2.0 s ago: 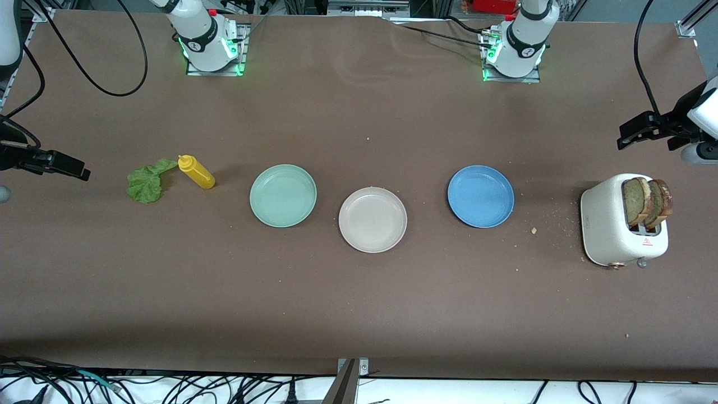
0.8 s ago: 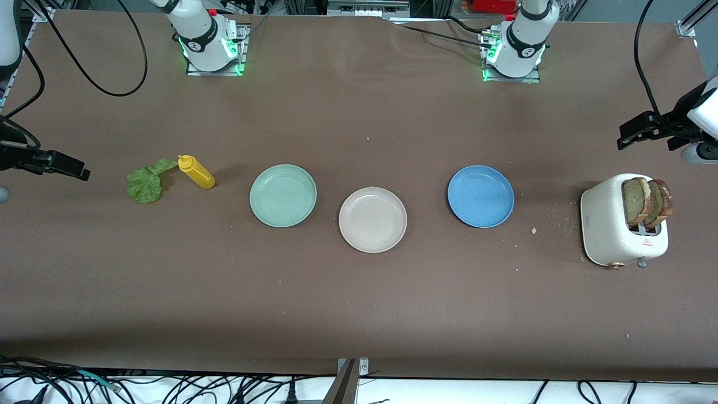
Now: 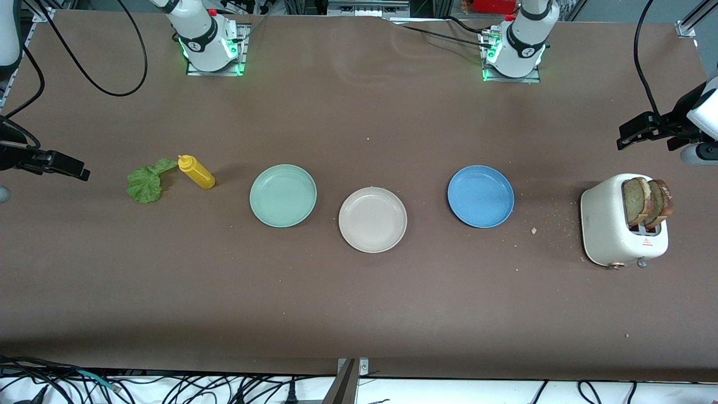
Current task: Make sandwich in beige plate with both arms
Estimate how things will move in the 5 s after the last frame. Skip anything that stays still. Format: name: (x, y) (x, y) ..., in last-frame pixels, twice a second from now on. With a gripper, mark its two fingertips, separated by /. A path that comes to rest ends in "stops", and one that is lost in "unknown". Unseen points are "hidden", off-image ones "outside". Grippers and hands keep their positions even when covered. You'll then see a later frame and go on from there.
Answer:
robot's left gripper: (620, 145)/(666, 146) (619, 146)/(666, 146) (619, 146)/(665, 147) (619, 147)/(666, 147) (619, 147)/(665, 148) (618, 148)/(665, 148) (618, 148)/(664, 149) (632, 177)/(675, 178) (636, 195)/(675, 194) (625, 202)/(662, 201) (619, 204)/(647, 205)

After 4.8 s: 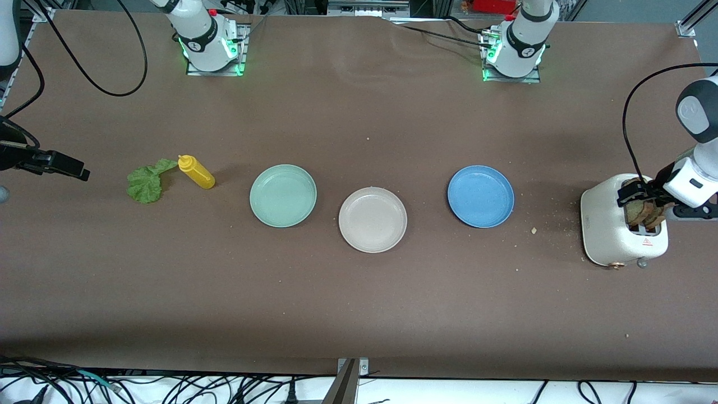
slice of bread: (633, 202) (633, 202) (634, 201) (636, 200) (639, 197) (643, 195) (604, 193) (564, 190) (528, 189) (489, 189) (447, 188)
robot's left gripper: (620, 204)/(656, 204) (630, 204)/(642, 205) (639, 204)/(644, 205) (660, 200)/(665, 201) (660, 200)/(664, 200) (654, 195)/(658, 196) (629, 191)/(633, 191) (581, 188)/(584, 189) (540, 191)/(542, 192) (500, 193)/(501, 194) (456, 192)/(457, 193)
robot's right gripper: (44, 171)/(85, 176) (45, 171)/(86, 176) (45, 171)/(86, 176) (45, 171)/(86, 176) (46, 171)/(87, 176) (53, 171)/(94, 175) (61, 173)/(97, 162) (94, 177)/(113, 153) (147, 173)/(155, 145) (163, 177)/(170, 148) (178, 183)/(185, 155)

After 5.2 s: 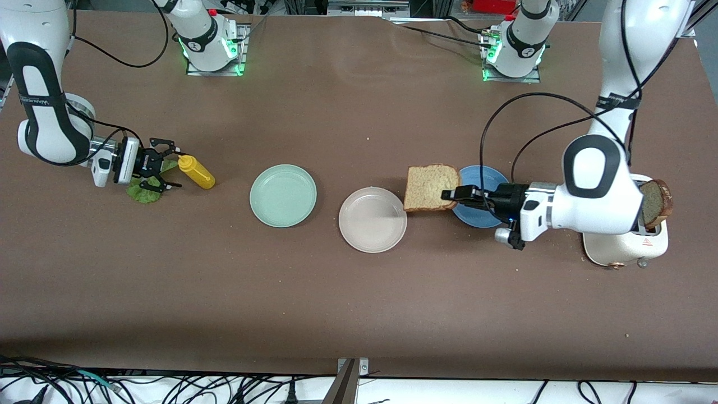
slice of bread: (432, 187) (418, 194) (404, 200) (398, 200) (389, 199) (380, 200) (379, 210) (381, 222) stops
yellow mustard bottle: (196, 172) (197, 174) (199, 176) (204, 193) (213, 207) (220, 214) (234, 219) (253, 219) (279, 218) (302, 216) (316, 213)
robot's left gripper: (443, 194)/(444, 195) (423, 203)/(425, 204) (413, 205)/(414, 206) (407, 205)/(408, 206) (397, 204)/(398, 205) (388, 205)/(389, 206) (388, 216)/(392, 220) (386, 226)/(397, 235) (400, 243)/(414, 252) (431, 258)/(450, 263) (450, 254)/(472, 262)
robot's right gripper: (182, 184)/(188, 156) (193, 188)/(200, 161) (203, 183)/(206, 172) (207, 198)/(209, 192) (211, 210)/(212, 206) (214, 216)/(215, 211) (223, 219)/(225, 215) (235, 218)/(237, 213) (256, 212)/(258, 208) (282, 209)/(285, 205) (300, 208)/(302, 204)

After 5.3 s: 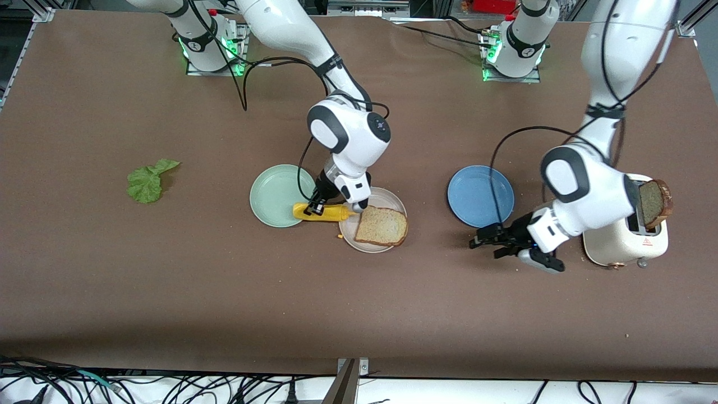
yellow mustard bottle: (323, 212) (328, 212) (310, 220) (270, 230) (225, 232) (202, 216) (198, 196) (199, 184) stops
robot's left gripper: (470, 246)/(492, 255) (521, 228)/(545, 239) (569, 210)/(598, 217) (598, 203)/(635, 208) (617, 195)/(657, 198) (624, 194)/(664, 196) stops
robot's right gripper: (307, 212)/(308, 209) (314, 212)/(315, 208) (303, 217)/(304, 213) (252, 228)/(255, 224) (206, 226)/(208, 221) (200, 214)/(201, 209) (203, 196)/(203, 192) (201, 186)/(201, 182) (205, 194)/(207, 177) (186, 199)/(192, 171) (145, 202)/(152, 173)

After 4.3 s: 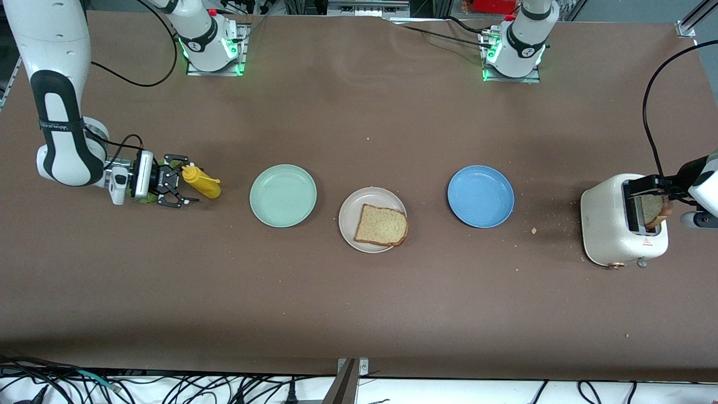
robot's left gripper: (627, 194)/(668, 196) (628, 194)/(668, 195) (634, 193)/(676, 194) stops
robot's right gripper: (199, 198)/(203, 171) (167, 200)/(173, 171) (120, 202)/(129, 173) (89, 199)/(104, 171) (64, 188)/(90, 168) (79, 185)/(114, 182) (124, 184)/(154, 187) (131, 176)/(159, 181) (138, 175)/(159, 178) (149, 176)/(152, 176) (146, 173)/(148, 173)

